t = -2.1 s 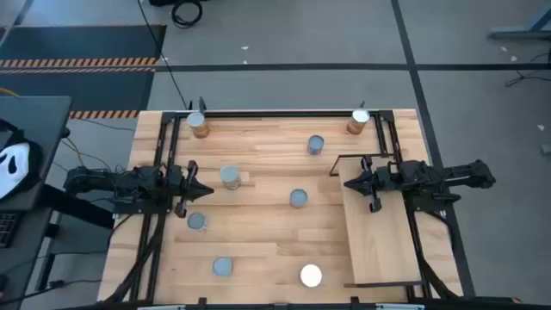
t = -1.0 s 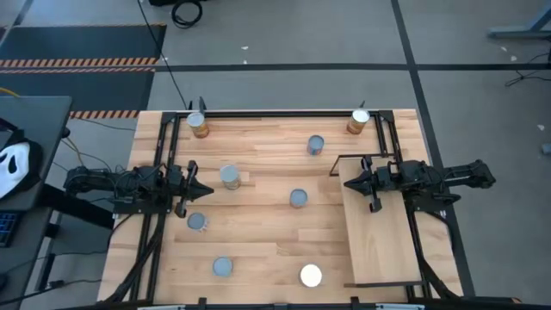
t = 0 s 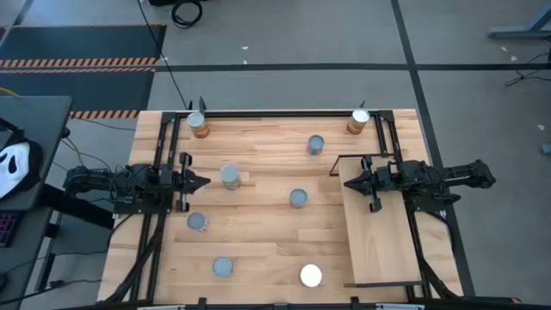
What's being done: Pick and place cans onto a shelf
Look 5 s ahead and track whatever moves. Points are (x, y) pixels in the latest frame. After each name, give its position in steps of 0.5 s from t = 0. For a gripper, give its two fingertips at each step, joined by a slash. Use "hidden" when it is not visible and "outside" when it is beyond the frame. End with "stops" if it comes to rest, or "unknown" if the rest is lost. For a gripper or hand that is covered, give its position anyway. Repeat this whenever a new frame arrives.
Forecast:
robot's right gripper: (343, 184)/(343, 183) (346, 175)/(346, 174) (376, 136)/(376, 136) (379, 100)/(380, 100) (337, 88)/(347, 88) (349, 102)/(370, 104) (349, 112)/(370, 115) (350, 115)/(370, 121) (349, 117)/(369, 122) (353, 115)/(372, 120) (353, 112)/(372, 116)

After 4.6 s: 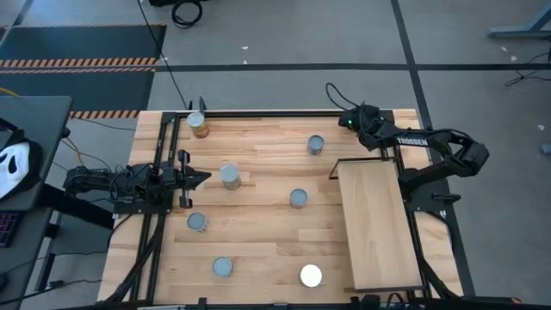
tall orange can: hidden hidden (353, 121) hidden hidden hidden hidden (340, 110) (342, 156) (358, 180) (359, 179)
robot's right gripper: (352, 114)/(371, 119) (352, 112)/(371, 116) (350, 112)/(370, 113) (347, 113)/(366, 114) (348, 112)/(368, 114) (351, 109)/(369, 114) (352, 107)/(367, 112) (346, 101)/(362, 100) (348, 158)/(349, 141) (364, 183)/(359, 164) (365, 186)/(359, 162)

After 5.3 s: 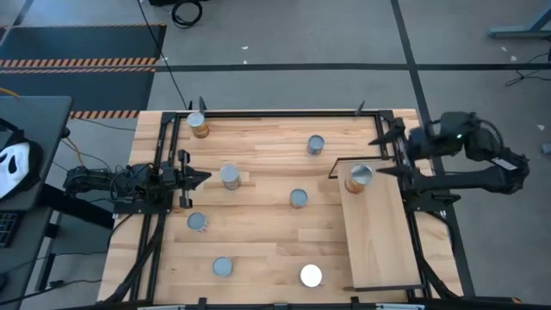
tall orange can: (198, 125) (198, 125) (198, 125) (198, 125) (198, 125) (198, 125) (197, 126) (199, 124) (207, 124) (233, 136) (259, 155)
robot's left gripper: (211, 175)/(211, 175) (210, 174)/(210, 175) (202, 152)/(202, 152) (189, 130)/(196, 132) (189, 126)/(207, 124) (187, 121)/(206, 116) (184, 123)/(202, 118) (185, 123)/(204, 119) (192, 119)/(211, 118) (230, 128)/(242, 132) (259, 152)/(265, 166)
robot's right gripper: (372, 169)/(366, 144) (331, 145)/(330, 129) (309, 116)/(313, 105) (299, 116)/(305, 102) (298, 117)/(306, 95) (298, 128)/(303, 102) (298, 125)/(304, 99) (299, 119)/(306, 93) (299, 114)/(308, 90) (299, 122)/(307, 95) (281, 150)/(281, 126)

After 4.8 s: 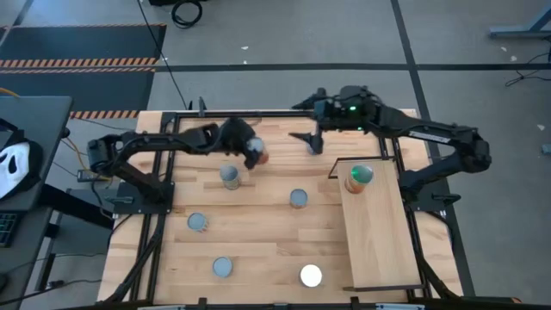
tall orange can: (257, 151) (262, 161) (267, 171) (267, 171) (267, 171) (268, 171) (268, 171) (291, 175) (352, 179) (399, 167) (389, 172)
robot's left gripper: (253, 142)/(262, 154) (267, 159)/(272, 175) (269, 158)/(272, 176) (243, 144)/(248, 163) (211, 168)/(217, 184) (209, 177)/(218, 190) (212, 176)/(218, 191) (216, 174)/(222, 189) stops
robot's right gripper: (288, 135)/(291, 110) (279, 166)/(277, 143) (279, 171)/(278, 149) (269, 170)/(271, 150) (258, 176)/(259, 155) (263, 180)/(264, 160) (263, 179)/(265, 162) (275, 169)/(275, 151) (386, 198)/(369, 179) (399, 175)/(394, 155) (389, 179)/(387, 161)

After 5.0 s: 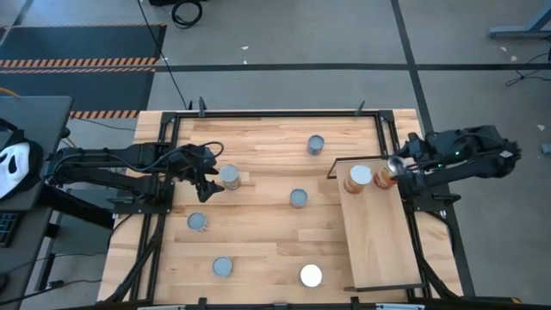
small blue and red can: (315, 145) (315, 145) (315, 145) (315, 145) (315, 145) (316, 145) (312, 143) (298, 147) (332, 215) (368, 229) hidden
robot's left gripper: (218, 174)/(224, 189) (218, 174)/(224, 189) (218, 174)/(224, 189) (218, 174)/(224, 189) (228, 169)/(233, 184) (233, 167)/(237, 181) (241, 158)/(243, 174) stops
robot's right gripper: (389, 179)/(387, 161) (386, 182)/(384, 161) (372, 172)/(370, 151) (303, 147)/(313, 132) (304, 136)/(322, 130) (307, 138)/(327, 135) (308, 144)/(323, 141) (286, 132)/(297, 122) (336, 224)/(330, 204) (375, 238)/(360, 222) (370, 217)/(353, 213)

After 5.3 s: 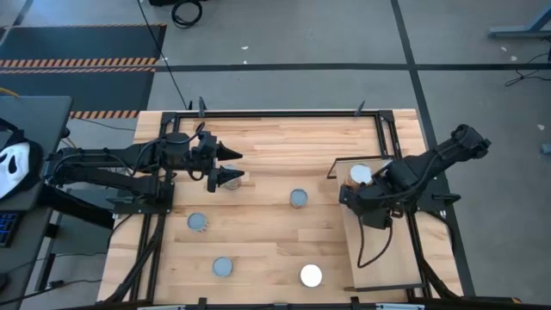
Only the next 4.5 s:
robot's right gripper: (370, 214)/(352, 209) (371, 214)/(349, 209) (366, 224)/(342, 213) (294, 213)/(288, 190) (288, 216)/(285, 193) (299, 205)/(295, 184) (301, 207)/(299, 186) (294, 202)/(295, 180) (296, 209)/(293, 188) (301, 207)/(298, 191)

